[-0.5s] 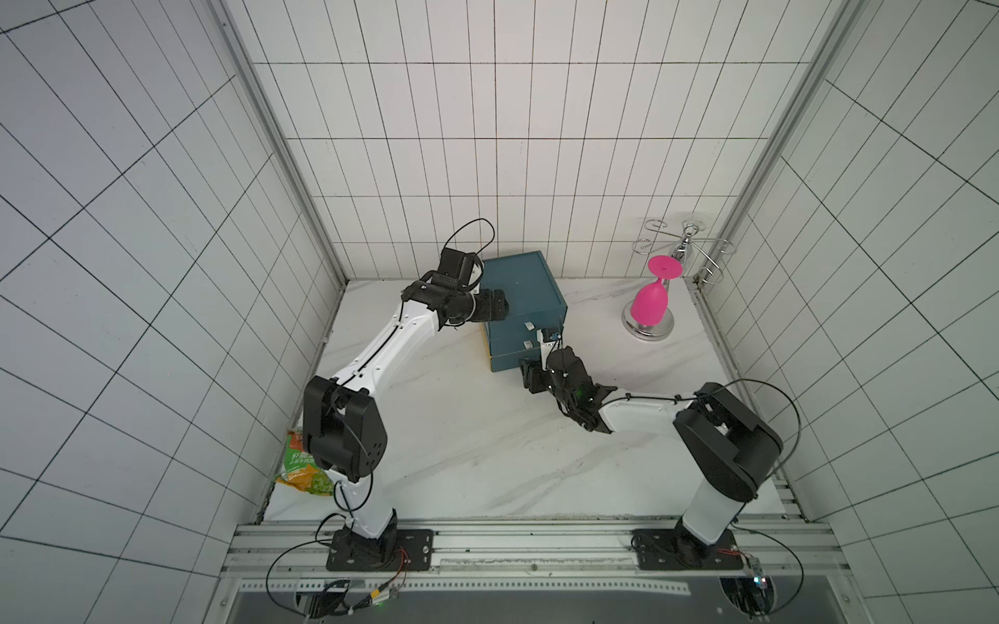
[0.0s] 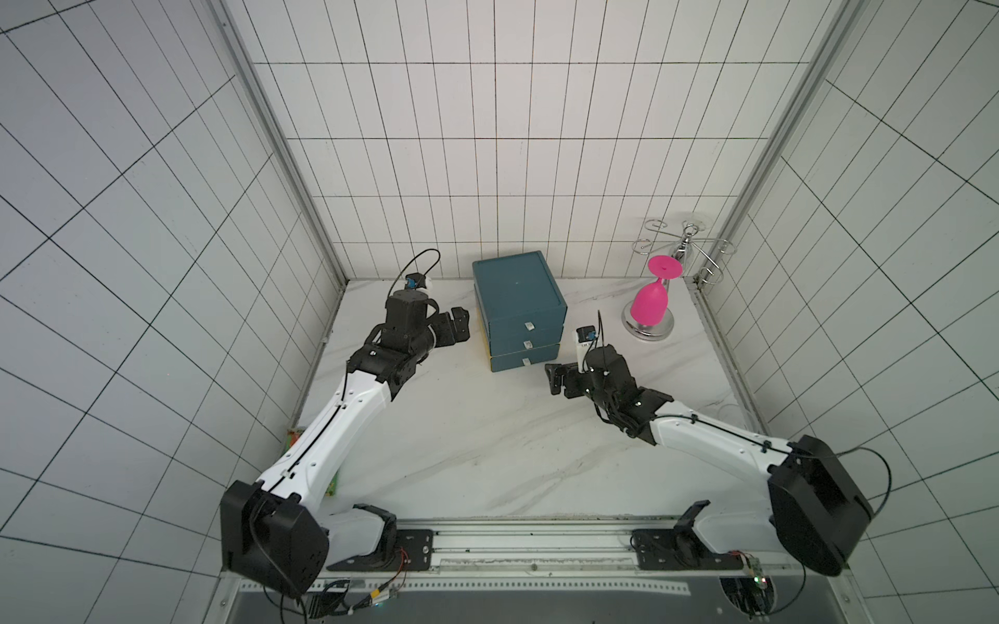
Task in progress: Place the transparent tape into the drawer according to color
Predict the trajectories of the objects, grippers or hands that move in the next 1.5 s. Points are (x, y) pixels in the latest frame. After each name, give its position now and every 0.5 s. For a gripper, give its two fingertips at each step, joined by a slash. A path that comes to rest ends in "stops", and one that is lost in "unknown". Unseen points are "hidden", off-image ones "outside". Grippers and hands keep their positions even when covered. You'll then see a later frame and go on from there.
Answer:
robot's left gripper: (430, 321)/(467, 314) (395, 362)/(433, 352) (376, 360)/(414, 353) (376, 358)/(413, 351)
robot's right gripper: (547, 366)/(582, 360) (642, 348)/(684, 359) (658, 362)/(700, 371) (663, 362)/(703, 373)

